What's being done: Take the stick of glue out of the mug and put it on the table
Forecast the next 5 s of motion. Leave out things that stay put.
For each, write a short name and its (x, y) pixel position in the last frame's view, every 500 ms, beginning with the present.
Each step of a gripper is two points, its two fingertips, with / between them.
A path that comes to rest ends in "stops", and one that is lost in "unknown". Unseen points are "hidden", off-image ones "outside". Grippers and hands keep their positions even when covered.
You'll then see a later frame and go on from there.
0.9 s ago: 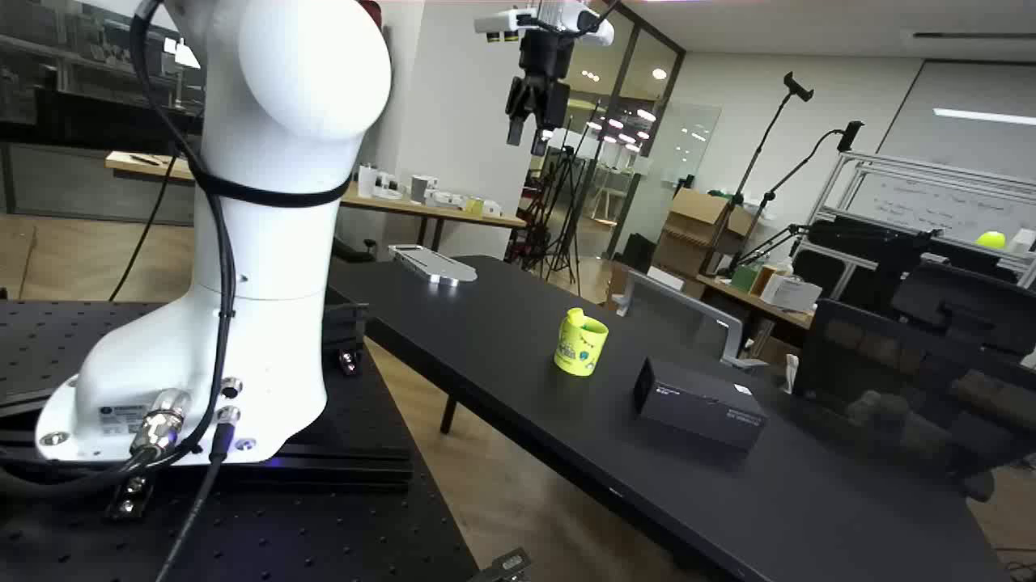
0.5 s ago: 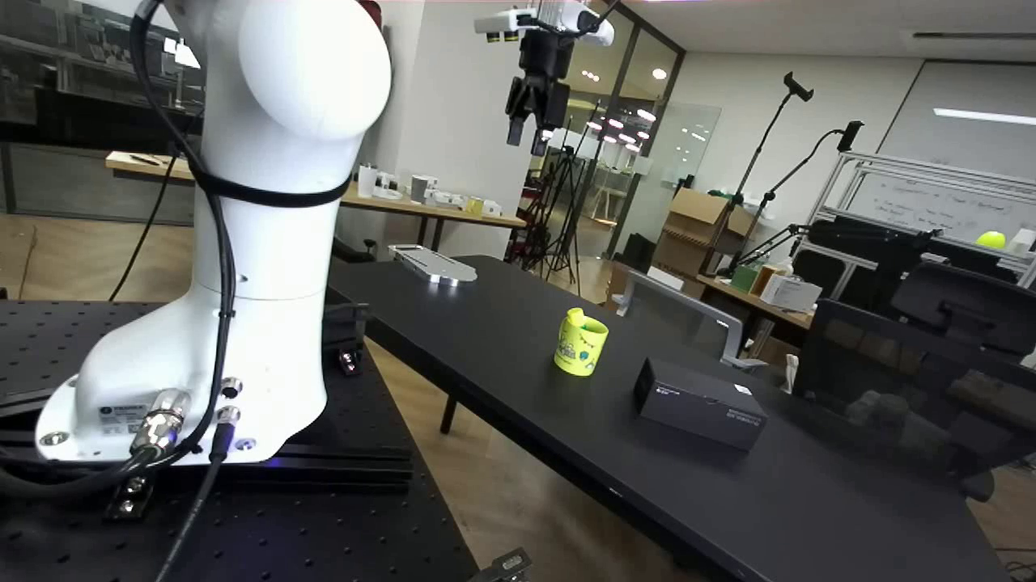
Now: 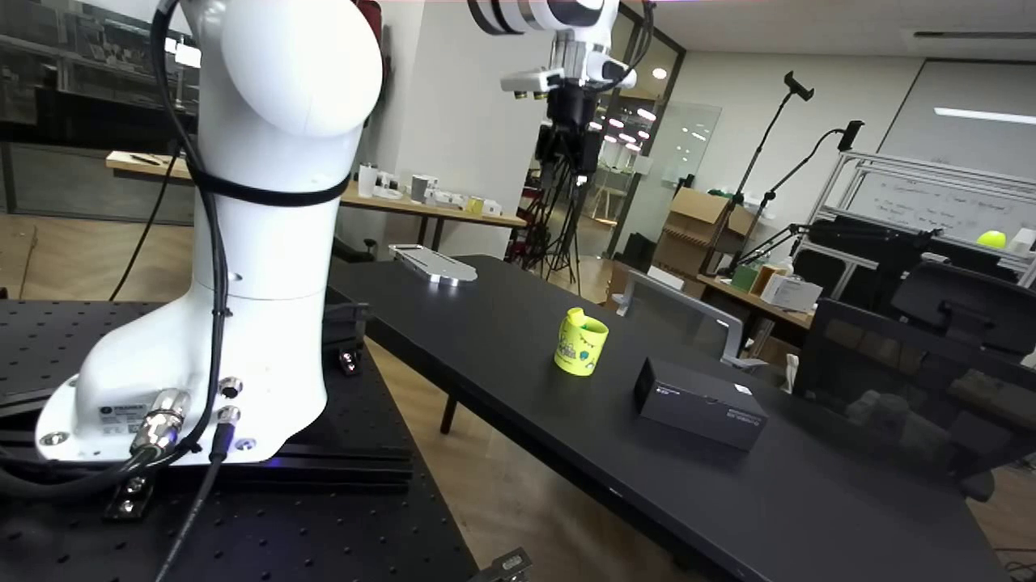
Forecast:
green and yellow glue stick: (571, 336) (571, 336) (571, 336) (571, 336) (574, 335) (576, 308) (551, 261) (510, 250) (465, 253) (420, 256) (406, 263)
gripper: (573, 199)/(547, 190) (589, 277)/(565, 261) (598, 309)/(576, 289) (586, 319)/(569, 302) (579, 321)/(571, 313) (580, 297)/(572, 291) (562, 238)/(553, 233) (495, 226)/(486, 219) (440, 227)/(430, 220) (423, 242)/(412, 235) (417, 249)/(405, 243)

